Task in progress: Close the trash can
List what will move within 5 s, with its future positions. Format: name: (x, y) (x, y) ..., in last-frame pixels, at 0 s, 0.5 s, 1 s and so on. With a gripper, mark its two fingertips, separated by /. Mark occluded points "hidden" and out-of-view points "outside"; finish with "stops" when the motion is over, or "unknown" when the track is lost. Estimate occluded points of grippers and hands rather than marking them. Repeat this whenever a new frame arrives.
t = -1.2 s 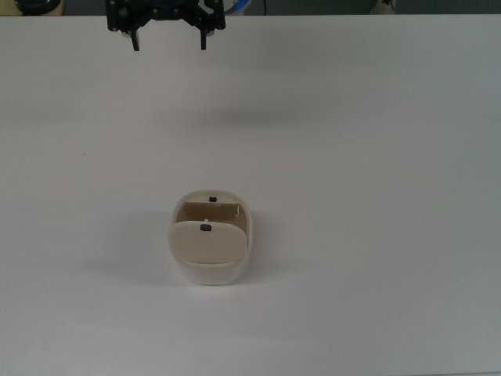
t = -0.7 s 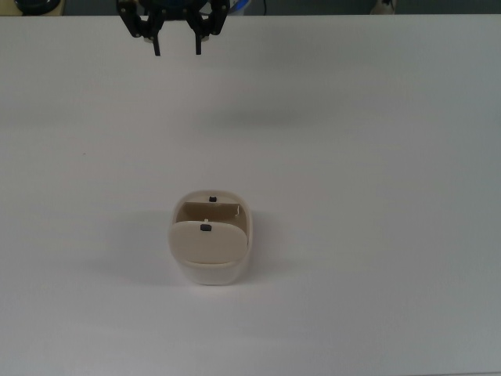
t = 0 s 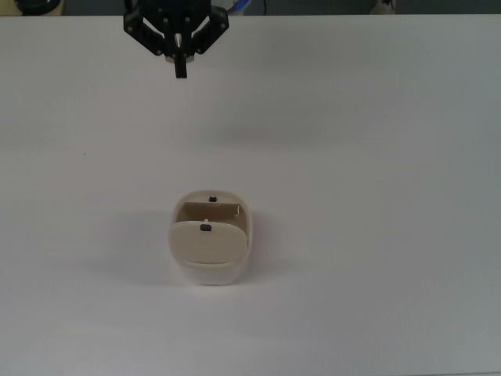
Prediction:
gripper: (181, 75)/(181, 75) (191, 147)/(192, 147) (204, 222)/(204, 222) (204, 225)/(204, 225) (203, 228)/(204, 228) (206, 241)/(206, 241) (204, 205)/(204, 205) (211, 215)/(211, 215) (219, 214)/(219, 214) (205, 158)/(206, 158) (198, 72)/(201, 72)

